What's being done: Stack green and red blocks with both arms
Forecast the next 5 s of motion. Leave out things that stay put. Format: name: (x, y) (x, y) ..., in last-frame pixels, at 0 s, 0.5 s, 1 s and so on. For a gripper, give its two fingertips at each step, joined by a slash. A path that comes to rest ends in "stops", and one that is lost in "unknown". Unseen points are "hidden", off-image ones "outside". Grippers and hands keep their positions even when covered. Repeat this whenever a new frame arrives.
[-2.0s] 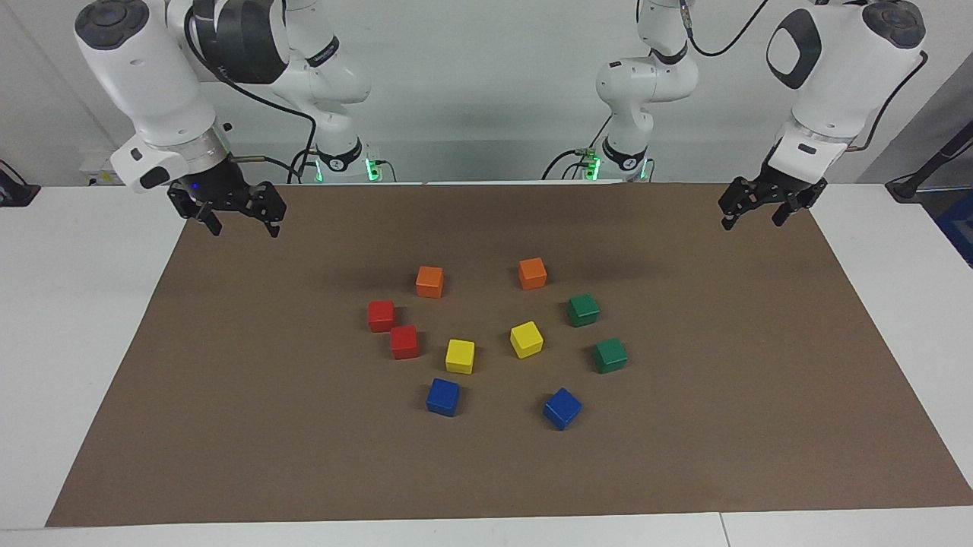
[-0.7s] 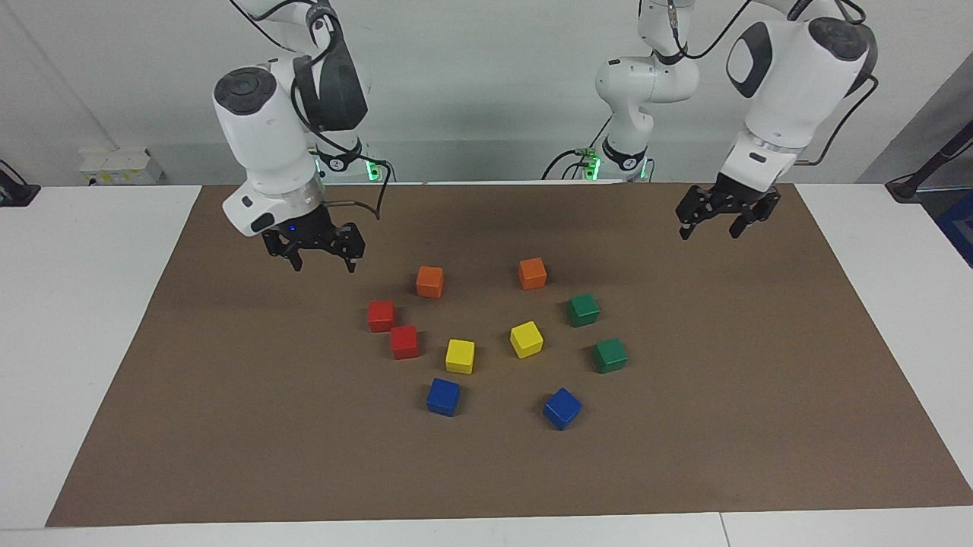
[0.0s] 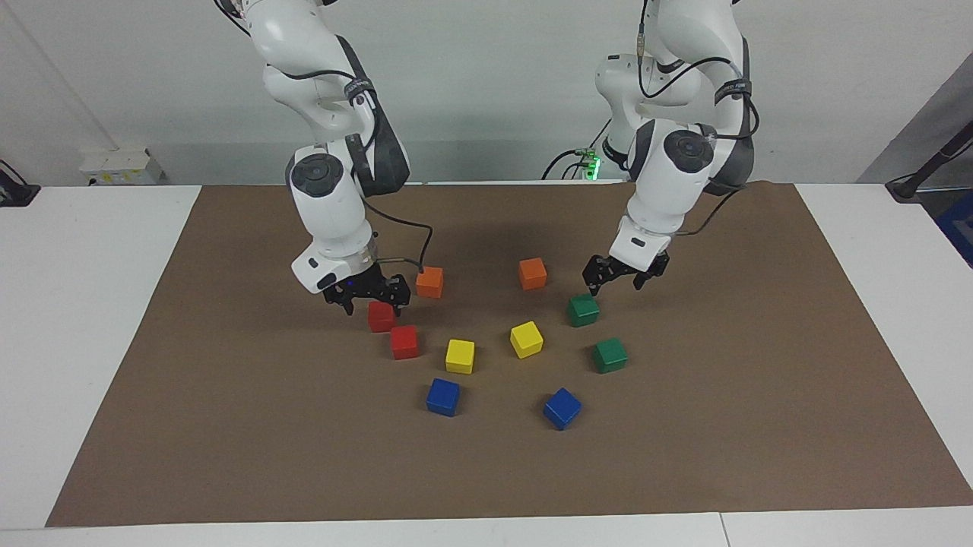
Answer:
red block: (382, 316) (382, 316) (382, 316) (382, 316) (382, 316) (367, 319) (317, 330) (275, 342) stops
green block: (582, 310) (582, 310) (582, 310) (582, 310) (583, 310) (607, 309) (689, 305) (769, 299) (763, 308) stops
robot's left gripper: (595, 293)/(635, 287) (572, 305)/(610, 298) (565, 312)/(601, 304) (564, 317)/(600, 309) (572, 322)/(593, 317) (578, 324)/(600, 319) (680, 317)/(703, 312) (751, 309)/(773, 306) (747, 319)/(769, 317) (746, 321)/(768, 319) (741, 320)/(779, 317)
robot's right gripper: (352, 312)/(396, 313) (355, 312)/(398, 314) (357, 309)/(398, 310) (356, 306)/(397, 303) (357, 309)/(398, 305) (365, 315)/(393, 313) (296, 329)/(323, 326) (265, 340)/(290, 338) (262, 343)/(287, 341) (255, 341)/(295, 338) (259, 341)/(303, 339)

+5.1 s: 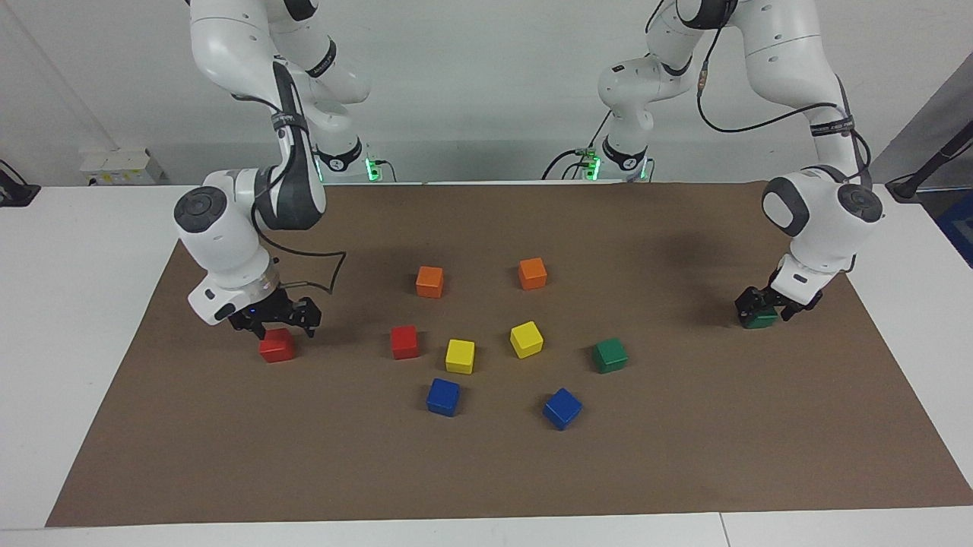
red block: (404, 342) (404, 342) (404, 342) (404, 342) (404, 342) (404, 342) (399, 343) (324, 352) (263, 352) (265, 343) (269, 337)
green block: (610, 356) (610, 356) (610, 356) (610, 356) (609, 356) (608, 356) (612, 355) (686, 332) (772, 302) stops
robot's left gripper: (745, 321)/(784, 318) (723, 329)/(765, 325) (629, 351)/(670, 343) (603, 368)/(642, 359) (600, 370)/(636, 362) (597, 368)/(620, 363) (607, 365)/(631, 359) (706, 342)/(730, 337) (761, 310)/(786, 309) stops
robot's right gripper: (264, 336)/(310, 334) (338, 322)/(386, 322) (372, 331)/(418, 331) (382, 340)/(423, 343) (384, 345)/(426, 348) (387, 341)/(424, 341) (375, 345)/(400, 344) (277, 346)/(306, 343) (251, 349)/(279, 346) (257, 336)/(284, 332) (260, 338)/(286, 335)

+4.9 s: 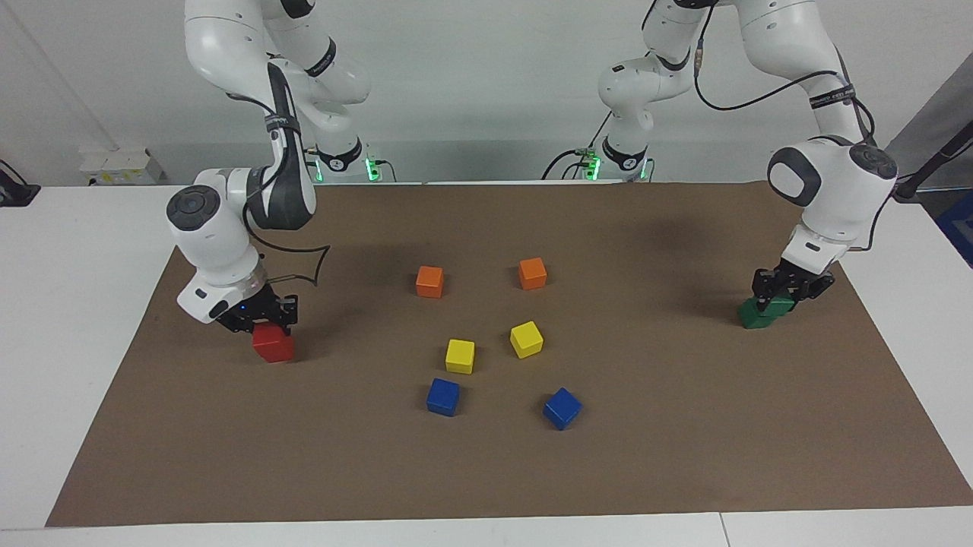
robot's left gripper: (766, 308)/(789, 308) (762, 308)/(784, 307) (761, 309)/(783, 307) (760, 309)/(785, 307) (756, 307)/(795, 304) (766, 301)/(809, 302) (783, 264)/(828, 263) (774, 232)/(818, 230) (771, 219)/(819, 216) (762, 222)/(810, 217) (762, 221)/(808, 217)
robot's right gripper: (260, 338)/(286, 334) (256, 338)/(283, 334) (257, 334)/(283, 331) (258, 333)/(284, 329) (258, 332)/(284, 329) (258, 333)/(284, 330) (250, 332)/(292, 327) (243, 336)/(290, 330) (237, 301)/(288, 297) (224, 241)/(278, 238) (208, 236)/(263, 234)

